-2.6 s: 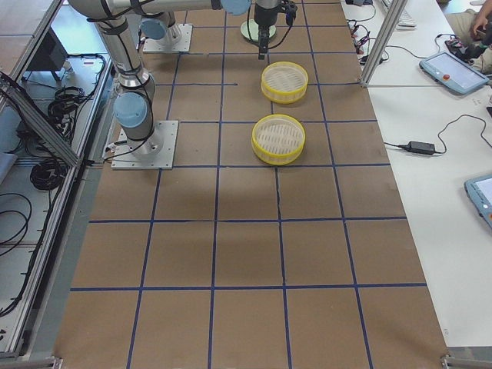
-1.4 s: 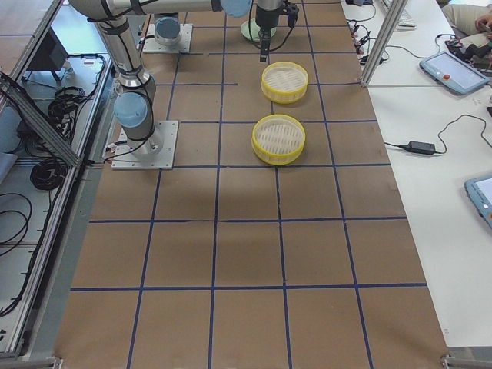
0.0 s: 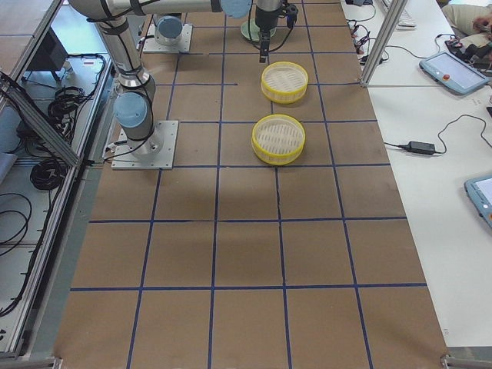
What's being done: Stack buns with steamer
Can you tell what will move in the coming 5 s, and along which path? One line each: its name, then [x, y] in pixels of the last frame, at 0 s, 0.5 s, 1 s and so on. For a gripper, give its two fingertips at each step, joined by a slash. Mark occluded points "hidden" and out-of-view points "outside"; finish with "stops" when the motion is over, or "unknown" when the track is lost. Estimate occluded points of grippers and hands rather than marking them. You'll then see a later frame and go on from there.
yellow steamer tray: [278, 139] [278, 139] [278, 139] [278, 139] [278, 139] [278, 139] [278, 139] [278, 139] [277, 139] [277, 137] [280, 125]
white bun: hidden hidden hidden hidden [280, 64] [282, 71] [284, 77] [284, 77] [284, 77] [284, 77] hidden
left gripper: [263, 63]/[263, 58] [261, 64]/[261, 59] [266, 91]/[266, 85] [271, 122]/[271, 115] [275, 152]/[275, 144] [278, 161]/[278, 152] [281, 165]/[281, 156] [281, 163]/[281, 157] [281, 162]/[281, 157] [281, 158]/[281, 155] [283, 146]/[283, 142]
right gripper: [262, 32]/[258, 27] [262, 26]/[258, 21] [268, 38]/[263, 33] [275, 52]/[270, 46] [282, 66]/[276, 60] [285, 68]/[278, 61] [286, 65]/[278, 57] [282, 51]/[276, 43] [278, 37]/[273, 29] [273, 27]/[269, 19] [268, 32]/[264, 24]

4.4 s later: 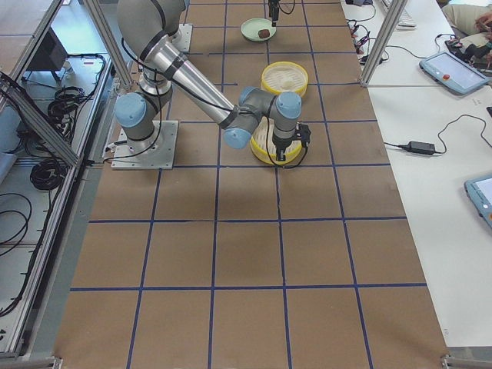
yellow steamer tray: [277, 139] [280, 128] [283, 106] [282, 81] [281, 69] [284, 69] stops
left gripper: [281, 161]/[281, 158] [283, 148]/[283, 145] [284, 125]/[284, 122] [280, 98]/[280, 95] [278, 84]/[278, 81] [280, 84]/[280, 81] stops
right gripper: [274, 26]/[271, 18] [269, 31]/[265, 23] [268, 35]/[263, 29] [268, 35]/[263, 30] [269, 32]/[264, 28] [272, 29]/[267, 24] [275, 25]/[270, 21] stops

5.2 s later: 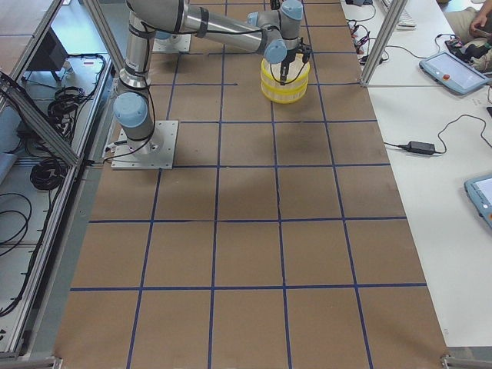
brown bun: hidden hidden hidden hidden hidden [279, 52] [280, 56] [282, 64] stops
left gripper: [282, 86]/[282, 81] [278, 82]/[278, 77] [273, 78]/[274, 73] [269, 75]/[270, 69] [266, 72]/[266, 67] [262, 70]/[263, 65] [261, 68]/[261, 63] [261, 67]/[261, 63] [261, 65]/[261, 61] [259, 62]/[260, 58] [258, 61]/[259, 56]
right gripper: [277, 23]/[272, 18] [277, 26]/[272, 21] [277, 28]/[273, 24] [278, 33]/[273, 28] [282, 43]/[276, 37] [285, 54]/[278, 46] [287, 52]/[279, 44] [288, 39]/[280, 31] outside outside outside

